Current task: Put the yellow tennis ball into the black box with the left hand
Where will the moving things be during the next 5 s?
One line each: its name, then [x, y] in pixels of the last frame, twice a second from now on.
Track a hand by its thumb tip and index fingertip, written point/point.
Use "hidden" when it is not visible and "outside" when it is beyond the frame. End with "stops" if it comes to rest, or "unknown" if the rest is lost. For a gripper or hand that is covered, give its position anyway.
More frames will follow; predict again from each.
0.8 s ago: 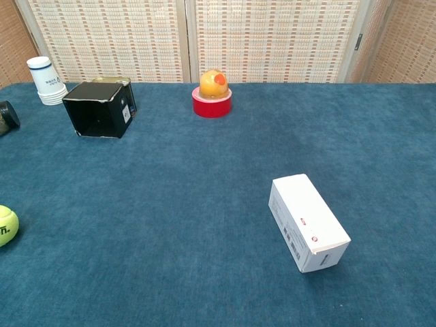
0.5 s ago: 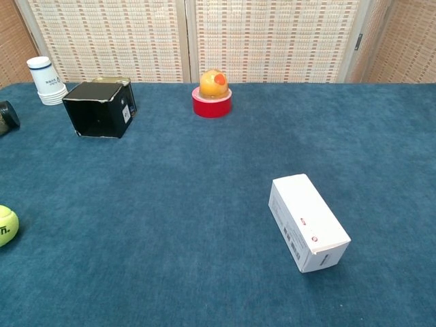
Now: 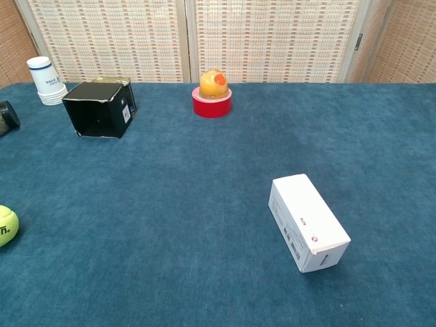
yellow tennis ball: [0, 225] [0, 225] [0, 225] [0, 225] [6, 215] [21, 193] [35, 174] [56, 153] [64, 144] [79, 134] [96, 112]
left robot hand: outside outside outside outside [11, 263]/[1, 258] [29, 233]/[12, 231] [52, 208]/[33, 206] [66, 183]/[48, 181] [62, 170]/[44, 168] [88, 164]/[69, 161] [87, 136]/[93, 117]

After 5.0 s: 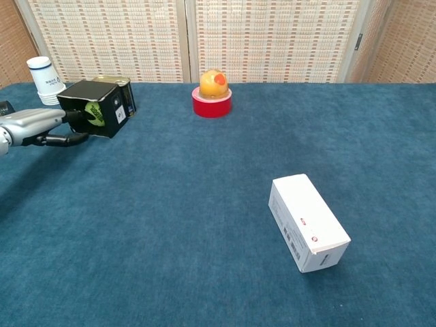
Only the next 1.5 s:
left robot hand: [87, 136]/[93, 117] [78, 145]/[85, 132] [71, 153]/[78, 143] outside

